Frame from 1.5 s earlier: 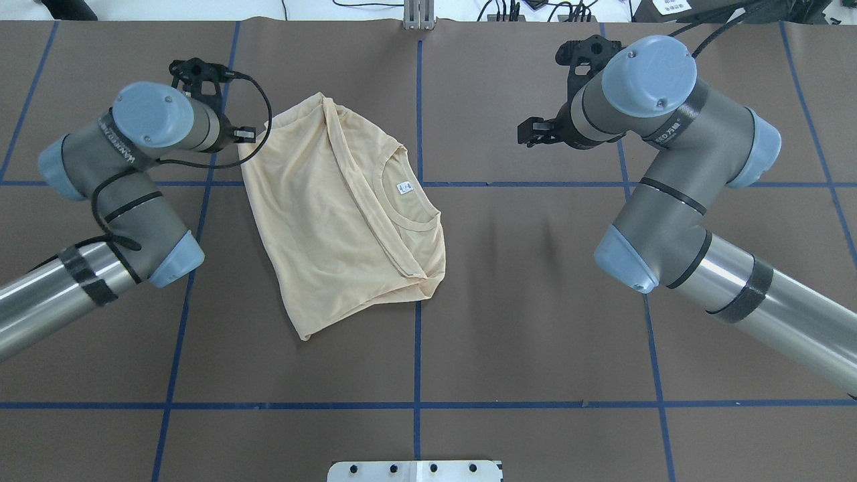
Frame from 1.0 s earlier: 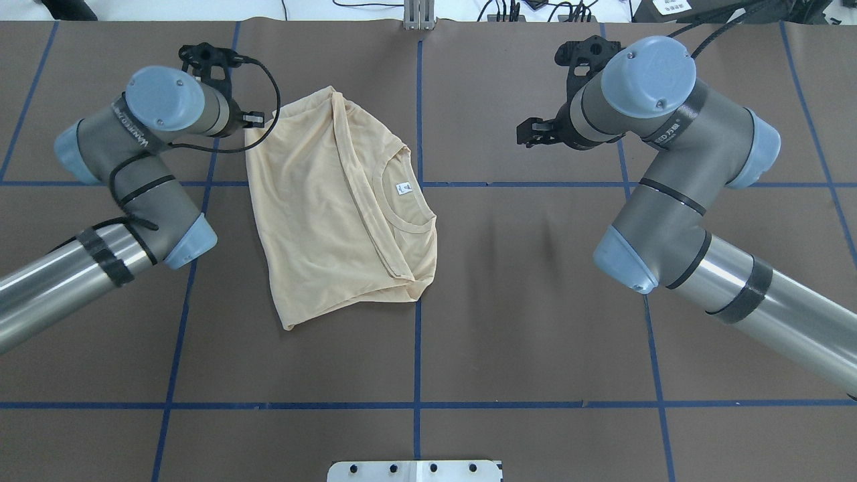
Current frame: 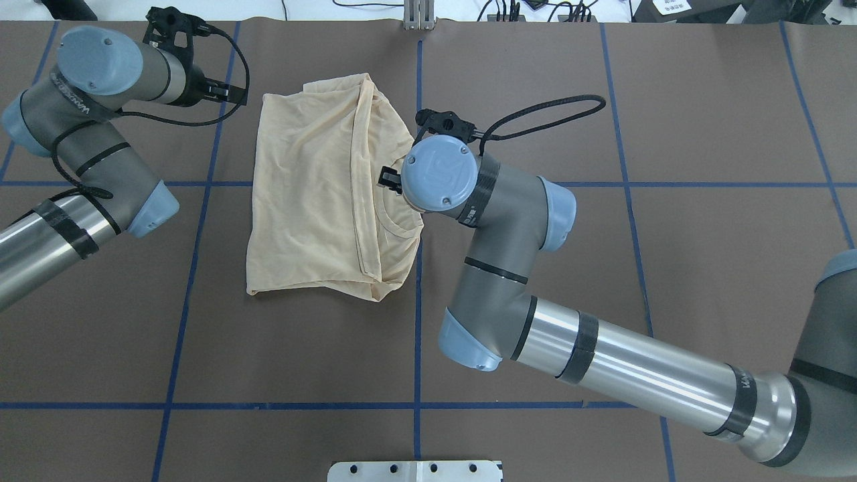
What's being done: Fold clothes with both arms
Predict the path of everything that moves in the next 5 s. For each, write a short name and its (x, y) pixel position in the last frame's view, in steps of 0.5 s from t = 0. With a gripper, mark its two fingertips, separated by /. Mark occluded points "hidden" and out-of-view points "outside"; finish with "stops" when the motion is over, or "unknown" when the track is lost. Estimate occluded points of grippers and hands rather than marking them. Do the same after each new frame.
cream T-shirt: (331, 190) (331, 190) (331, 190) (339, 194) (368, 212) (384, 228) stops
robot's right gripper: (396, 191)/(443, 206) (398, 213)/(429, 222) (401, 224)/(424, 230) (419, 231)/(420, 231) (466, 250)/(466, 250) (474, 282)/(475, 282) (454, 263)/(480, 266) (402, 221)/(452, 223) (395, 213)/(442, 210) (399, 210)/(444, 203) (399, 206)/(443, 198)

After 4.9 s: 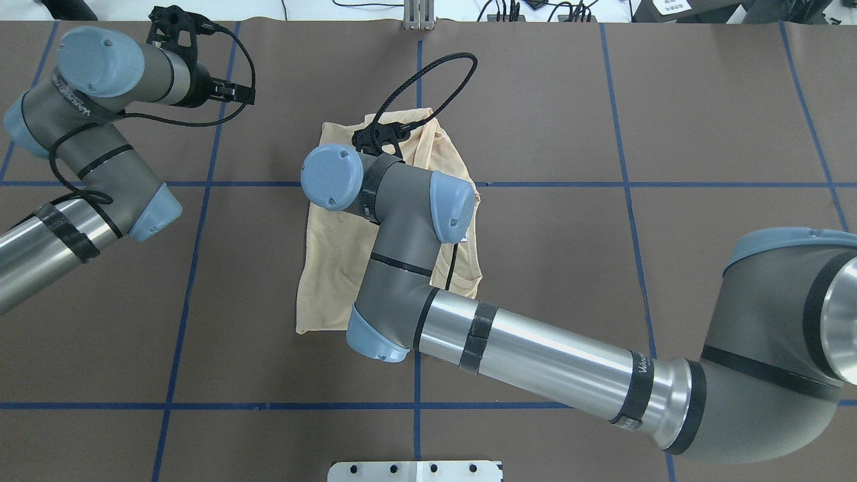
robot's left gripper: (206, 88)/(251, 98) (206, 88)/(251, 97) (207, 88)/(252, 97) (207, 87)/(252, 97) (207, 87)/(252, 97) (206, 88)/(252, 97) (211, 104)/(256, 110) (249, 200)/(292, 201) (270, 285)/(314, 283) (282, 309)/(317, 307) (297, 319)/(315, 318)
robot's right gripper: (398, 206)/(442, 198) (406, 204)/(450, 195) (408, 202)/(451, 194) (415, 199)/(458, 189) (449, 190)/(491, 175) (486, 194)/(529, 176) (459, 196)/(510, 187) (468, 241)/(524, 241) (471, 274)/(525, 275) stops

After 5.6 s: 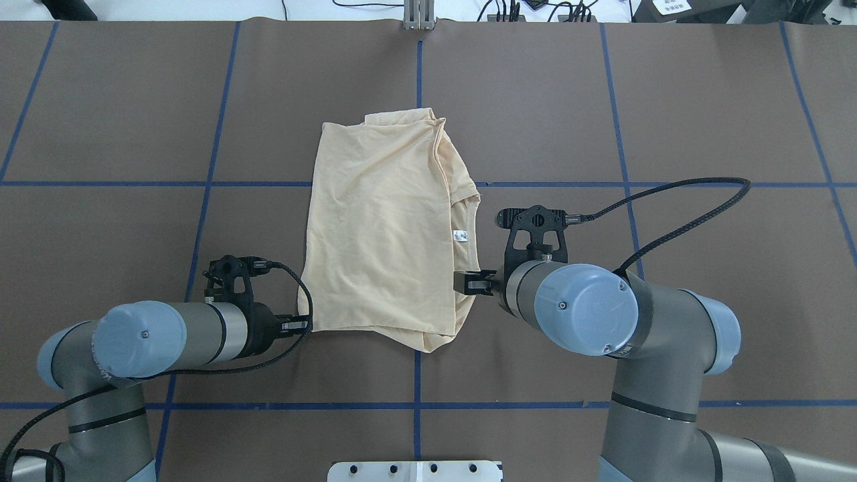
robot's right gripper: (469, 278)/(523, 279) (464, 283)/(518, 285) (444, 287)/(487, 299) (431, 293)/(466, 307) (433, 303)/(466, 317) (436, 306)/(464, 317) (450, 310)/(458, 314) (448, 309)/(473, 317) (448, 309)/(474, 317) (452, 310)/(464, 314) (454, 311)/(455, 311)

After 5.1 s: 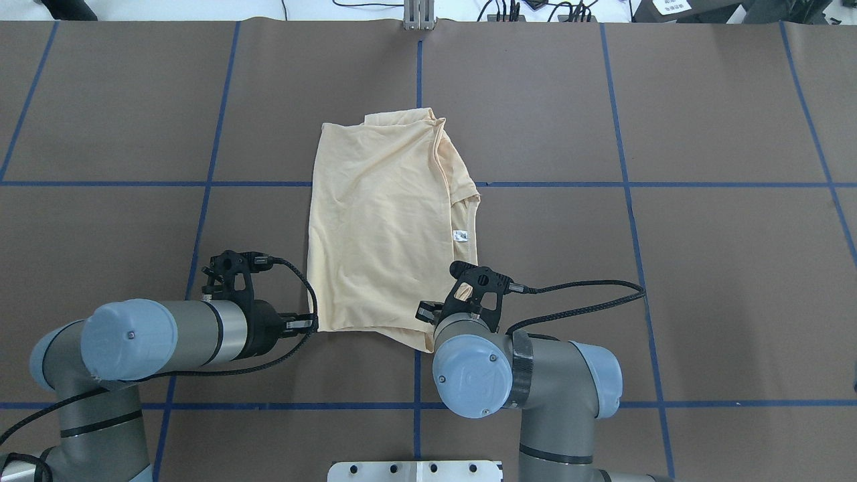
cream T-shirt: (390, 233) (391, 245) (395, 268) (403, 285) (401, 268) (399, 252) (398, 241) stops
robot's left gripper: (317, 321)/(318, 321) (322, 326)/(323, 326) (330, 357)/(331, 357) (328, 342)/(329, 342) (323, 271)/(324, 271) (310, 219)/(311, 219) (311, 200)/(312, 200) (294, 181)/(313, 180) (253, 154)/(303, 159) stops
robot's right gripper: (454, 310)/(454, 311) (458, 312)/(458, 312) (478, 349)/(478, 350) (479, 317)/(479, 318) (472, 244)/(473, 244) (458, 205)/(458, 205) (452, 189)/(453, 189) (440, 170)/(468, 176) (407, 180)/(458, 191) (414, 214)/(435, 217) (437, 194)/(437, 194)

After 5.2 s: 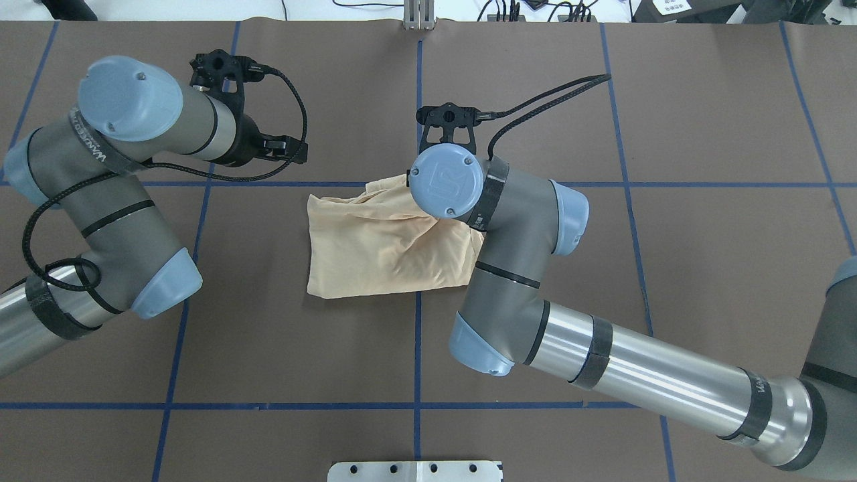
robot's left gripper: (251, 152)/(301, 157) (252, 152)/(302, 157) (252, 152)/(303, 157) (220, 153)/(271, 162) (87, 128)/(143, 152) outside outside outside outside stops
robot's right gripper: (447, 180)/(447, 180) (444, 165)/(445, 165) (411, 145)/(449, 147) (437, 123)/(488, 125) (592, 118)/(647, 110) (791, 154)/(847, 139) outside outside outside stops

